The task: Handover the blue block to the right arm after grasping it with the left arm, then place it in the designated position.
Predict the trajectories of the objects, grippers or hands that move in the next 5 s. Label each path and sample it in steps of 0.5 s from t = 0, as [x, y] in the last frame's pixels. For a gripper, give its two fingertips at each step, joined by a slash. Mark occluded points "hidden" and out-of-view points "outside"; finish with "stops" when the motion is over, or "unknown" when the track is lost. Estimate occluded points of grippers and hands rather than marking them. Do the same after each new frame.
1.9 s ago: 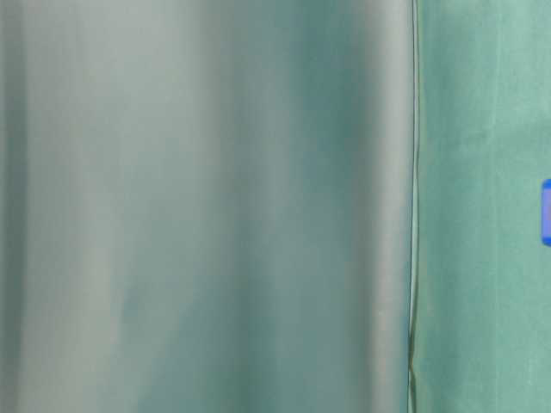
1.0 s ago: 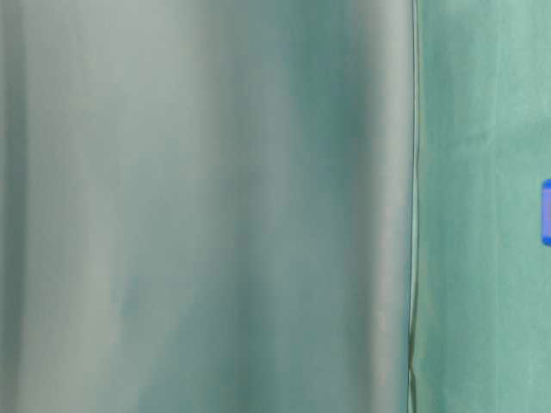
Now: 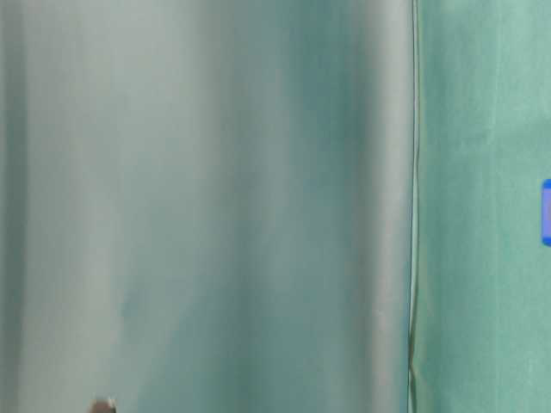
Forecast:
left gripper: [77, 411]/[105, 401] [84, 264]/[115, 255] [106, 209]/[133, 210] [170, 221]/[188, 221] [194, 230]/[205, 227] [218, 239]/[222, 232] [234, 243]/[234, 234] [238, 239]/[238, 231] [267, 234]/[263, 227] [404, 226]/[377, 222] [513, 214]/[466, 213]

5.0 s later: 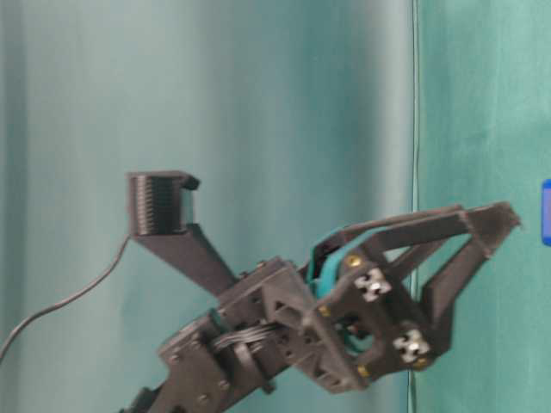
blue block: [548, 213] [548, 213] [548, 213] [545, 211] [519, 227] [318, 235] [197, 241] [127, 244] [127, 244] [127, 244] [109, 248]
left gripper: [516, 213]/[468, 213] [549, 212]/[531, 211] [549, 222]/[549, 217] [549, 217]/[549, 215] [545, 234]/[545, 231] [351, 230]/[351, 232] [225, 234]/[235, 237] [152, 237]/[169, 239] [152, 237]/[169, 239] [152, 237]/[168, 239] [131, 236]/[151, 239]

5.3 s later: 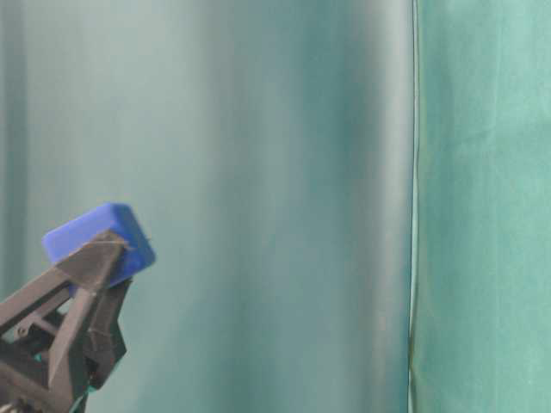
blue block: [98, 250] [70, 269] stops
left gripper: [118, 236]/[141, 238] [80, 253]/[108, 251] stops
right gripper: outside outside outside outside outside outside outside outside outside [5, 29]/[112, 6] [6, 149]/[116, 127]

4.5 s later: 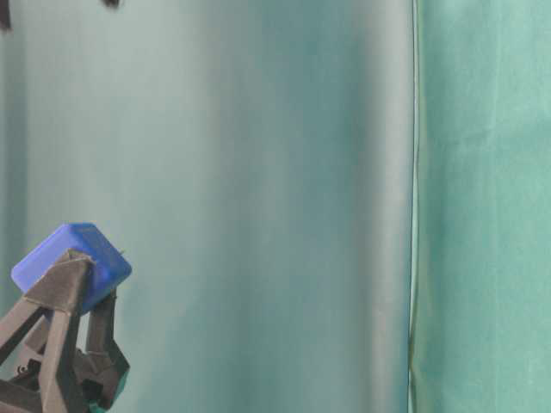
blue block: [71, 270] [73, 271] [74, 271] [71, 271] [68, 272] [71, 272] [71, 272] [72, 265] [82, 185] [84, 178] [93, 165]
left gripper: [82, 253]/[111, 252] [83, 254]/[112, 253] [84, 255]/[113, 254] [86, 256]/[113, 255] [88, 256]/[114, 256] [90, 258]/[117, 257] [85, 264]/[116, 259] [80, 271]/[115, 265] [62, 330]/[104, 304] stops
right gripper: [5, 29]/[112, 6] [6, 157]/[116, 135] [7, 282]/[120, 262] [15, 301]/[122, 285] [22, 316]/[124, 303] [27, 316]/[127, 302] [28, 315]/[127, 301] [29, 310]/[124, 292] [43, 221]/[123, 199] [45, 215]/[120, 191] [58, 211]/[75, 192]

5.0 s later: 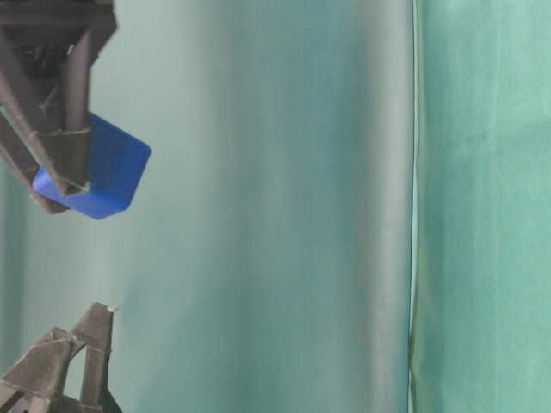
blue block: [93, 165] [83, 151] [82, 145] [84, 145] [84, 145] [84, 145] [86, 144] [108, 138] [184, 101] [236, 100] [299, 115]
right gripper: [59, 211]/[75, 192] [60, 198]/[45, 186] [64, 192]/[37, 183] [66, 192]/[40, 182] [66, 192]/[40, 182] [66, 192]/[40, 182] [69, 191]/[43, 182] [92, 185]/[70, 177] [175, 145]/[164, 144] [228, 142]/[223, 145] [289, 156]/[293, 160]

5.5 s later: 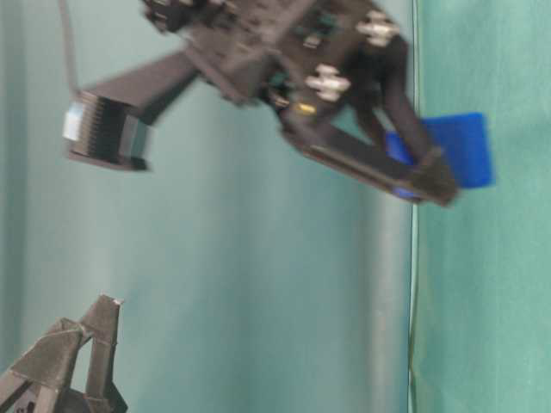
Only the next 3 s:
blue block: [440, 155] [488, 184] [536, 214] [536, 213] [535, 215] [532, 225] [546, 220]
right gripper: [426, 200]/[451, 200] [485, 225]/[500, 226] [544, 250]/[549, 252] [546, 249]/[549, 251] [544, 251]/[549, 254] [532, 261]/[549, 266] [522, 262]/[549, 268]

